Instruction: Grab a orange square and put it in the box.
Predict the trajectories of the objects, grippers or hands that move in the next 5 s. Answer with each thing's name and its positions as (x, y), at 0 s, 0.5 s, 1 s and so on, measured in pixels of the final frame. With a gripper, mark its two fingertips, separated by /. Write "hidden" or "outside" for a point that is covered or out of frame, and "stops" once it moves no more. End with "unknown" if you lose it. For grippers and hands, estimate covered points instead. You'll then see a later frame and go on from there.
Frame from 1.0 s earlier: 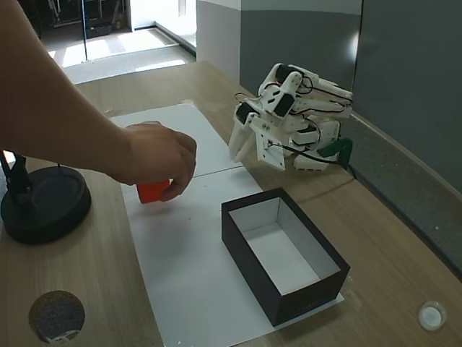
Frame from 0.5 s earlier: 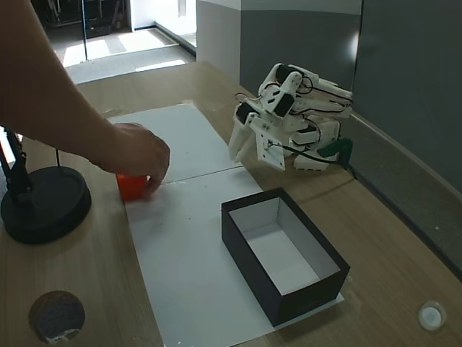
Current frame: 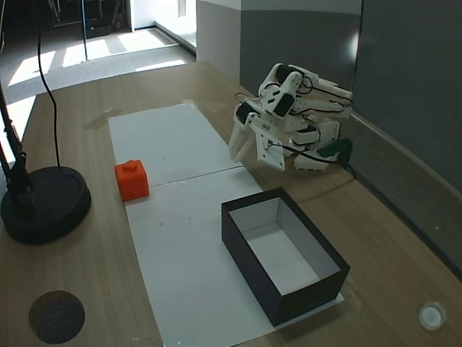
orange cube: (132, 180) (132, 180) (132, 180) (132, 180) (132, 180) (132, 180) (132, 180) (135, 179) (135, 156) (164, 112) (244, 100)
white robot gripper: (232, 158)/(236, 161) (232, 158)/(236, 161) (222, 153)/(232, 159) (212, 148)/(227, 156) (202, 142)/(223, 154) (168, 108)/(199, 129) (122, 144)/(169, 151) (114, 170)/(151, 171) (119, 156)/(144, 151) (155, 108)/(176, 106) (247, 95)/(259, 93)

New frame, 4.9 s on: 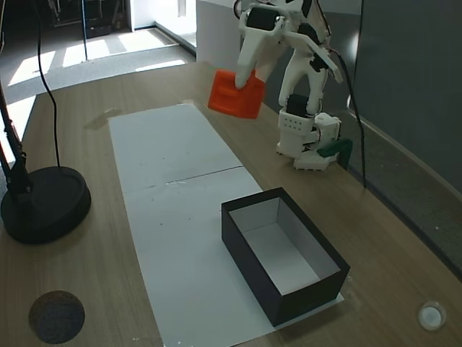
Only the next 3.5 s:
orange cube: (237, 93) (271, 129) (289, 163) (294, 179) (294, 240) (300, 266) stops
white robot gripper: (239, 87)/(253, 87) (280, 127)/(283, 119) (302, 161)/(297, 149) (307, 179)/(300, 164) (311, 187)/(298, 169) (256, 96)/(256, 91) (235, 59)/(236, 63) (219, 124)/(222, 127)

